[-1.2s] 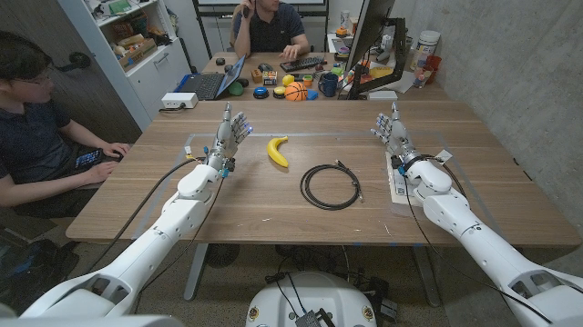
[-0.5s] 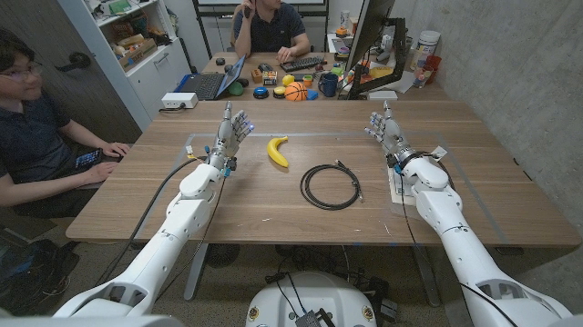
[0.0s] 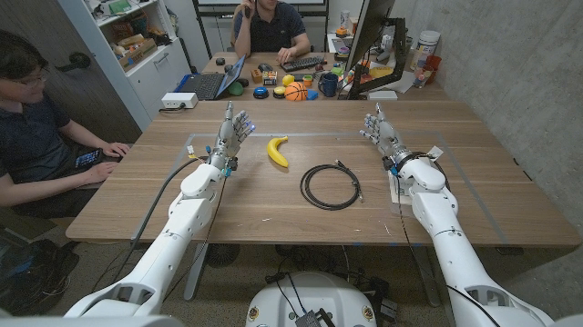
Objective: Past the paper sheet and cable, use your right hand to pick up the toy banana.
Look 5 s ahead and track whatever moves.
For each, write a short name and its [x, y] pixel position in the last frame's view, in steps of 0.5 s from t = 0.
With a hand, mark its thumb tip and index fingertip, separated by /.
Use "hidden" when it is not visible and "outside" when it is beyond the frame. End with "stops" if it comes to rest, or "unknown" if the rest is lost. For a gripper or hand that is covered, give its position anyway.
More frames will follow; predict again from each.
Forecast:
right robot hand: [378, 104]/[367, 115] [363, 104]/[358, 113] [345, 105]/[346, 116] [327, 110]/[332, 117] [306, 117]/[315, 116] [289, 125]/[300, 121] [278, 134]/[293, 127] [268, 139]/[287, 133] [265, 143]/[285, 134] [265, 147]/[285, 135] [267, 153]/[283, 139]

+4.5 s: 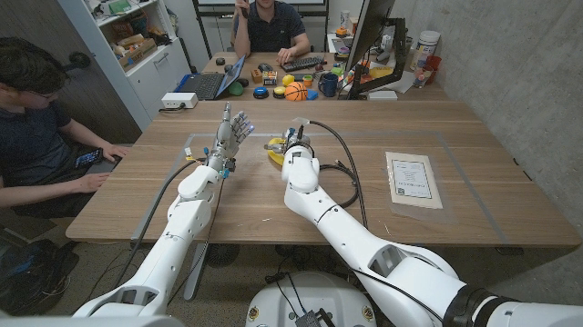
yellow toy banana: [275, 152] [275, 152] [276, 150] [276, 149] [275, 147] [273, 138] [271, 129] [273, 117] [279, 106] [287, 95] [296, 84]
right robot hand: [265, 147]/[285, 135] [267, 153]/[283, 139] [269, 156]/[282, 141] [271, 157]/[281, 142] [272, 155]/[281, 141] [272, 147]/[280, 132] [271, 138]/[280, 124] [273, 128]/[281, 112] [279, 118]/[287, 102] [288, 108]/[295, 92] [298, 98]/[305, 82]

